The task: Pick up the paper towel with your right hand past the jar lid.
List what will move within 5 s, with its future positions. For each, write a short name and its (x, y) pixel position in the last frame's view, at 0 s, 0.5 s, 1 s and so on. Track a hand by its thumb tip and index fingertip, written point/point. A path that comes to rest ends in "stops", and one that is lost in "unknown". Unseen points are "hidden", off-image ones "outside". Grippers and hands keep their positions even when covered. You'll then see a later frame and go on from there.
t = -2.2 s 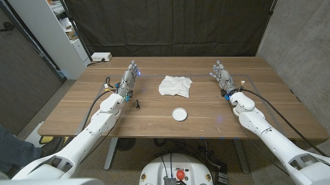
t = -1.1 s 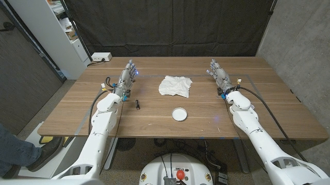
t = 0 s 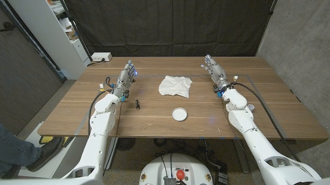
right robot hand: (201, 66)/(207, 55) (199, 64)/(205, 54) (197, 63)/(202, 53) (195, 61)/(199, 51) (193, 59)/(196, 50) (189, 59)/(192, 49) (188, 58)/(189, 48) (185, 55)/(187, 48) (183, 58)/(185, 49) (180, 59)/(183, 49) (178, 62)/(182, 50)

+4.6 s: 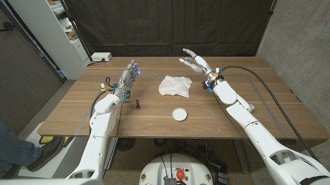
right robot hand: (180, 60)/(183, 49) (178, 62)/(181, 50) (176, 65)/(180, 51) (174, 68)/(178, 53) (173, 70)/(176, 57) (172, 71)/(174, 59) (170, 73)/(172, 61) (169, 76)/(171, 64) (169, 79)/(171, 66) (170, 80)/(171, 67) (170, 82)/(171, 69)

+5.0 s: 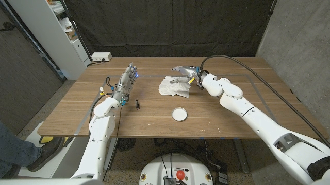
right robot hand: (170, 82)/(171, 69) (171, 85)/(172, 71) (172, 86)/(172, 73) (174, 87)/(174, 75) (176, 89)/(175, 77) (177, 90)/(176, 78) (177, 91)/(177, 79) (178, 91)/(178, 81) (177, 91)/(178, 81) (178, 90)/(179, 81) (180, 89)/(180, 81)

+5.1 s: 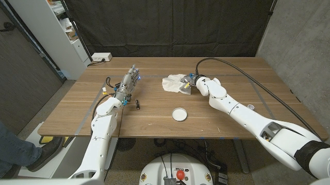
white paper towel: (177, 84) (178, 84) (179, 84) (179, 85) (179, 85) (178, 84) (177, 84) (177, 81) (176, 79) (175, 77) (174, 75)
right robot hand: (180, 89)/(180, 81) (182, 88)/(182, 81) (183, 88)/(183, 81) (183, 88)/(183, 82) (183, 87)/(183, 82) (183, 86)/(183, 81) (183, 84)/(183, 80) (182, 82)/(182, 78) (181, 79)/(181, 75) (180, 77)/(180, 73) (178, 75)/(179, 71)

